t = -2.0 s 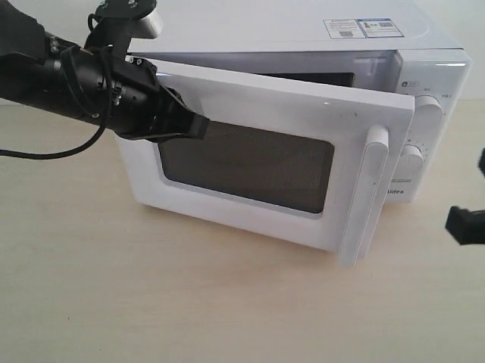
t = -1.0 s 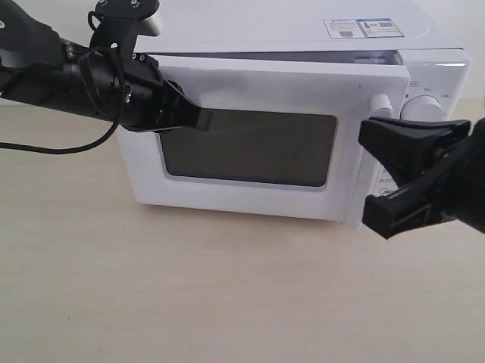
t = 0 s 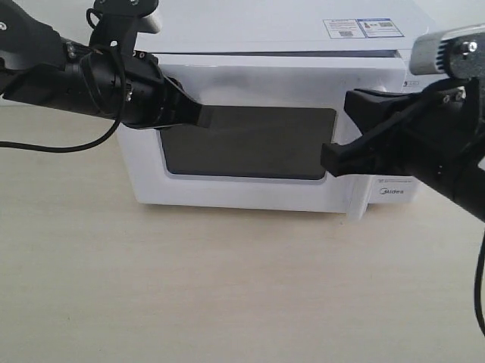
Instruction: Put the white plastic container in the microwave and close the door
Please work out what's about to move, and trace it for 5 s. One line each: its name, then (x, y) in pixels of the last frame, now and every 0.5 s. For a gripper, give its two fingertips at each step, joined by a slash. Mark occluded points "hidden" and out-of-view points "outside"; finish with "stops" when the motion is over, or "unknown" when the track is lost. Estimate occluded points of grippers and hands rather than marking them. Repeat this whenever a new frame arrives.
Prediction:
robot's left gripper: (195, 109)/(198, 110) (195, 109)/(198, 110) (171, 105)/(174, 106) (49, 135)/(52, 137) (36, 164)/(40, 165) stops
robot's right gripper: (349, 99)/(349, 99) (340, 93)/(340, 93) (333, 93)/(333, 93) (360, 83)/(360, 83) (354, 82)/(354, 82) (343, 101)/(344, 101) (341, 87)/(341, 87) (298, 111)/(298, 111) (286, 140)/(286, 139) (285, 140)/(286, 140) (295, 124)/(295, 124)

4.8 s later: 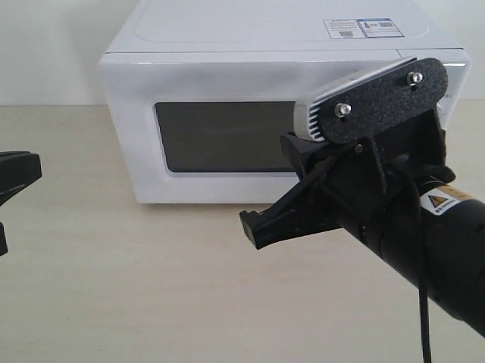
robot's right gripper: (286, 139)/(286, 139) (382, 62)/(382, 62) outside outside outside outside outside outside outside stops

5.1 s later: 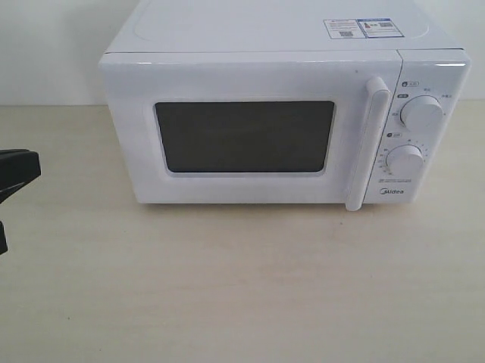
robot's left gripper: (33, 161)/(37, 162) (33, 161)/(37, 162) outside outside outside outside outside outside outside stops

